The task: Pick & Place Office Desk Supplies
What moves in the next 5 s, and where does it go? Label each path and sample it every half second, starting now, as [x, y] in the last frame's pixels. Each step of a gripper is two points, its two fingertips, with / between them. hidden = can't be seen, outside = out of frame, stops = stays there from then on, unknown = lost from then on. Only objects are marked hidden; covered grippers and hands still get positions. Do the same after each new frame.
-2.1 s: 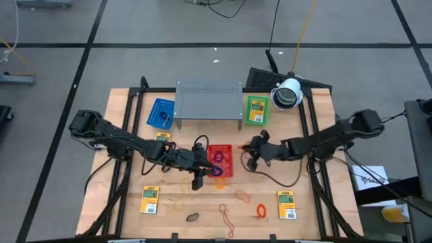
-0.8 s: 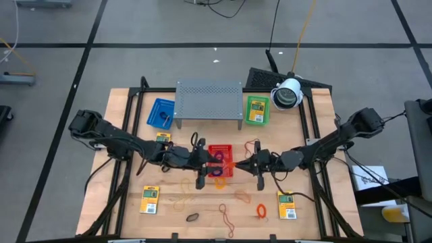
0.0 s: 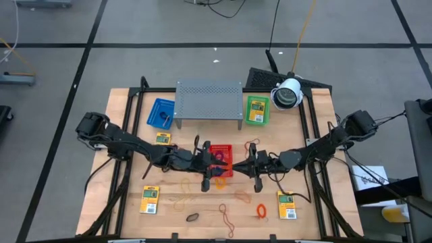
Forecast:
orange coiled ring: [227, 167] [226, 167] [224, 167] [220, 167] [218, 163] [217, 159] [223, 165] stops
robot's left gripper: [228, 164]/[228, 170] [228, 167]/[228, 168] [228, 168]/[228, 169] [225, 168]/[225, 169] [218, 161]/[218, 162] [218, 157]/[219, 159] [218, 153]/[219, 163] [215, 181]/[213, 191] [196, 215]/[192, 225] [191, 204]/[189, 214] [194, 195]/[194, 205]
robot's right gripper: [232, 168]/[232, 168] [228, 170]/[228, 170] [228, 169]/[228, 164] [230, 174]/[229, 160] [236, 171]/[237, 158] [236, 171]/[237, 158] [236, 171]/[237, 158] [241, 193]/[237, 180] [244, 209]/[241, 196] [245, 210]/[241, 197] [258, 214]/[258, 204]

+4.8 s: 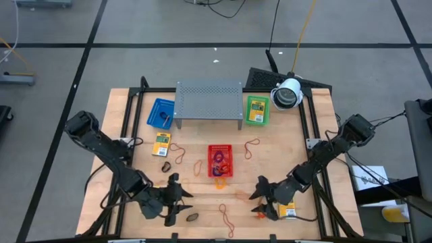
orange coiled ring: [261, 211] [261, 211] [261, 211] [261, 211] [261, 211] [265, 210] [268, 210] [269, 209] [267, 208] [264, 209] [237, 197]
robot's left gripper: [193, 197]/[193, 207] [195, 195]/[195, 204] [195, 195]/[194, 204] [195, 195]/[194, 204] [198, 192]/[198, 201] [201, 192]/[202, 201] [202, 192]/[203, 201] [202, 192]/[203, 201] [202, 192]/[203, 201] [203, 192]/[203, 201] [209, 185]/[209, 195]
robot's right gripper: [253, 211]/[251, 201] [261, 214]/[260, 203] [261, 211]/[258, 200] [261, 212]/[257, 201] [259, 218]/[255, 206] [266, 216]/[261, 206] [272, 213]/[266, 203] [271, 208]/[268, 201] [268, 205]/[268, 204] [261, 207]/[261, 206] [236, 193]/[236, 193]

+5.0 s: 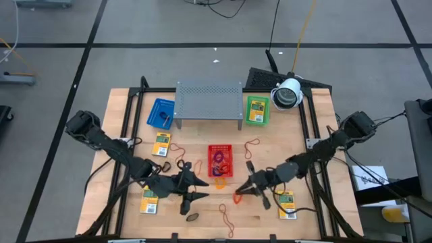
orange coiled ring: [237, 197] [225, 178] [221, 169] [221, 169] [221, 169] [218, 170] [220, 164] stops
robot's left gripper: [209, 185]/[209, 195] [216, 167]/[218, 175] [221, 165]/[222, 173] [223, 164]/[225, 171] [224, 168]/[224, 169] [222, 164]/[222, 165] [220, 157]/[222, 160] [220, 154]/[223, 161] [224, 164]/[225, 171] [225, 161]/[225, 167] [225, 157]/[226, 164]
robot's right gripper: [236, 193]/[236, 193] [226, 175]/[226, 174] [223, 165]/[223, 165] [223, 165]/[223, 165] [223, 166]/[223, 165] [224, 172]/[223, 164] [224, 173]/[223, 163] [226, 179]/[224, 169] [243, 184]/[241, 176] [250, 165]/[251, 158] [257, 153]/[259, 147]

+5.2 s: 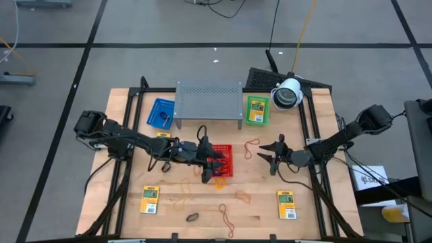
thin red rubber band: [251, 147] [251, 147] [251, 147] [250, 147] [250, 147] [248, 147] [242, 148] [245, 153] [243, 160] [238, 168] [237, 172]
robot's right gripper: [257, 153]/[259, 148] [258, 154]/[260, 148] [258, 152]/[260, 146] [258, 145]/[261, 140] [255, 145]/[257, 140] [252, 145]/[252, 145] [248, 147]/[248, 147] [250, 151]/[250, 151] [241, 165]/[241, 165] [237, 167]/[237, 167] [237, 166]/[237, 166]

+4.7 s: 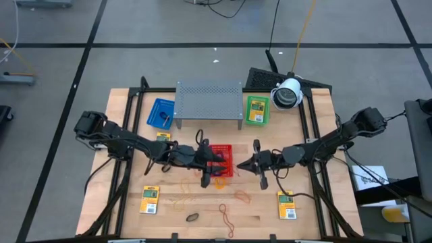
thin red rubber band: [236, 171] [237, 173] [237, 174] [238, 175] [238, 175] [236, 175] [236, 174] [240, 166] [242, 162] [235, 166] [230, 168]
robot's right gripper: [237, 167]/[237, 167] [237, 166]/[237, 166] [244, 169]/[244, 165] [247, 178]/[246, 169] [243, 183]/[241, 174] [242, 178]/[241, 171] [244, 171]/[244, 171] [246, 165]/[246, 165] [244, 162]/[244, 162] [234, 169]/[234, 169] [231, 170]/[231, 170]

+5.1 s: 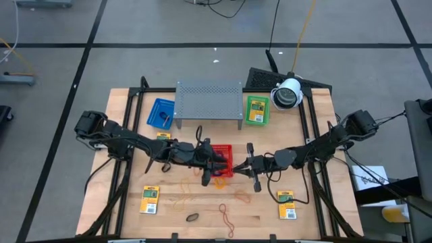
thin red rubber band: [229, 168] [229, 167] [227, 166] [226, 165] [221, 153] [193, 132] [165, 115] [158, 109] [156, 108] [157, 110] [161, 116]
robot's left gripper: [228, 162]/[228, 166] [227, 163]/[227, 164] [227, 164]/[227, 164] [226, 164]/[226, 164] [224, 148]/[224, 148] [193, 122]/[193, 122] [163, 105]/[163, 105] [156, 100]/[156, 101] [150, 97]/[151, 98] [144, 97]/[150, 100] [151, 107]/[159, 111]
robot's right gripper: [231, 170]/[231, 170] [231, 170]/[231, 170] [231, 174]/[230, 164] [233, 176]/[232, 163] [245, 179]/[243, 166] [249, 183]/[245, 169] stops

